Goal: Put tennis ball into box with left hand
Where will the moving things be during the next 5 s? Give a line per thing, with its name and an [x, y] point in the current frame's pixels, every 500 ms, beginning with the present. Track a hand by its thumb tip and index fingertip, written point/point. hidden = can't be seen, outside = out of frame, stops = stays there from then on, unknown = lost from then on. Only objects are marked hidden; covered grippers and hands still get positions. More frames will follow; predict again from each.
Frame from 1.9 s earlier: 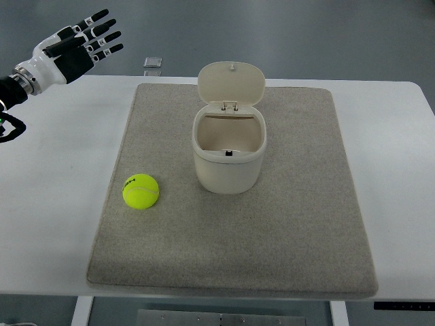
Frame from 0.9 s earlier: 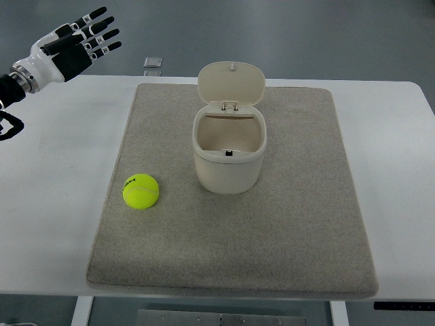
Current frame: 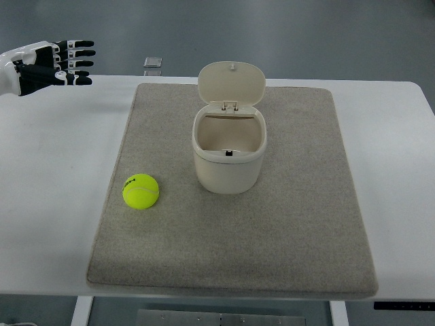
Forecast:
yellow tennis ball: [141, 192] [141, 192] [141, 192] [141, 192] [141, 192] [141, 192] [139, 190] [131, 183] [120, 147] [144, 124] [185, 120]
left robot hand: [90, 81]/[92, 43] [84, 132]/[102, 77] [83, 192]/[124, 140] [104, 205]/[151, 164] [111, 206]/[156, 174] [118, 206]/[161, 183] [122, 205]/[162, 189] [117, 197]/[153, 182] [108, 160]/[144, 145] [130, 135]/[170, 122] [171, 132]/[212, 121]

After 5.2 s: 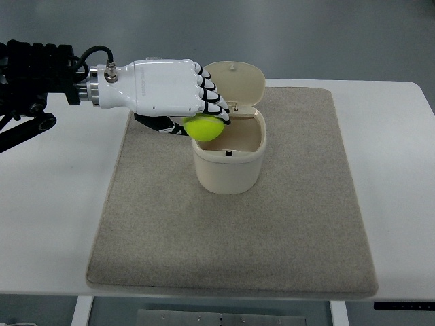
yellow tennis ball: [203, 122] [222, 125] [223, 131] [228, 137] [240, 148] stops
left robot hand: [190, 133]/[230, 123] [207, 137]/[248, 126] [208, 142]/[248, 132] [207, 142]/[252, 131] [178, 141]/[226, 130] [123, 140]/[167, 118] [120, 121]/[147, 77] [128, 99]/[136, 31] [128, 89]/[128, 37] [123, 74]/[123, 48] [120, 60]/[119, 41]

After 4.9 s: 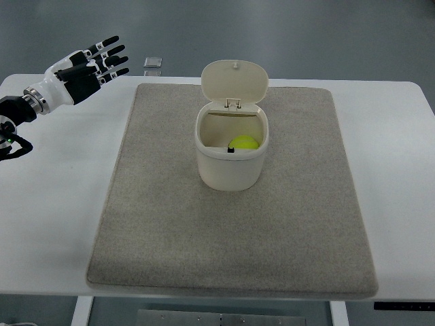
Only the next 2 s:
left robot hand: [119, 59]/[118, 38] [122, 63]/[125, 51] [116, 50]/[118, 38] [118, 61]/[120, 50] [120, 71]/[122, 60]

